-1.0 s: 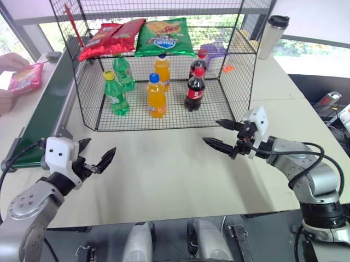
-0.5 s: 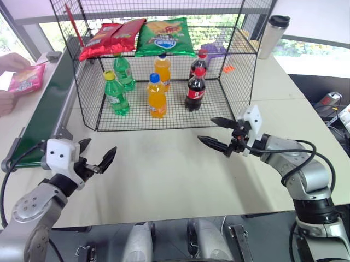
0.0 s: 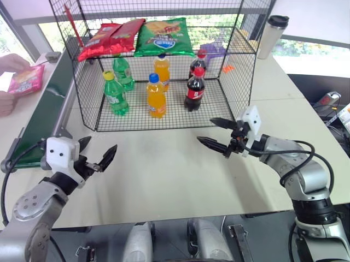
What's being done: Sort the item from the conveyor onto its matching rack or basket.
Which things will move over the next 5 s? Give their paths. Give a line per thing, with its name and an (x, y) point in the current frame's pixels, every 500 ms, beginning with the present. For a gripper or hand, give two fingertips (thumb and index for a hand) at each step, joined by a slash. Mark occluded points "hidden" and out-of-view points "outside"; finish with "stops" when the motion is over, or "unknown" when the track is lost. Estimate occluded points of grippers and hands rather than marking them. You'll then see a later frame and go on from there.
pink chip bag: (26, 80) (24, 65) (61, 55) (61, 67) (55, 84) (48, 104) (42, 115) (38, 112) (39, 96) (55, 71) (80, 55)
left gripper: (91, 136)/(117, 145) (94, 133)/(119, 141) (96, 132)/(121, 140) (86, 129)/(113, 140) (31, 116)/(40, 134) (26, 117)/(32, 134) (26, 117)/(32, 130) (26, 116)/(30, 124) (27, 91)/(30, 95) (33, 44)/(36, 50) (48, 7)/(51, 11)
right gripper: (209, 120)/(197, 137) (209, 120)/(196, 136) (208, 120)/(194, 137) (205, 114)/(192, 130) (186, 107)/(178, 128) (183, 107)/(175, 128) (185, 106)/(177, 126) (186, 104)/(177, 124) (186, 103)/(177, 122) (182, 102)/(174, 118) (173, 98)/(165, 112)
hand on the left: (15, 96)/(14, 100) (9, 80)/(8, 87) (52, 62)/(51, 69) outside outside outside outside outside outside outside outside
hand on the right: (25, 69)/(30, 65) (20, 56)/(28, 51) (58, 41)/(66, 38) outside outside outside outside outside outside outside outside

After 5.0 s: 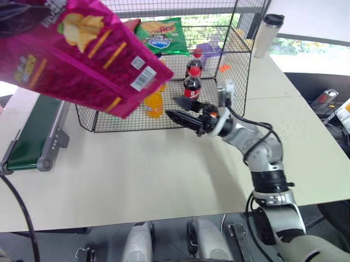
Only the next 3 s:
pink chip bag: (80, 55) (113, 58) (117, 59) (214, 52) (225, 25) (219, 11) (210, 12)
left gripper: (48, 7)/(51, 11) (85, 10)/(89, 15) (78, 22)/(87, 29) (77, 56)/(90, 64) (127, 78)/(141, 86) (142, 87)/(157, 95) (137, 86)/(153, 94)
right gripper: (173, 98)/(165, 112) (155, 78)/(142, 87) (146, 75)/(143, 77) (225, 62)/(221, 65) (229, 29)/(227, 33) (220, 11)/(218, 16) (212, 10)/(210, 15)

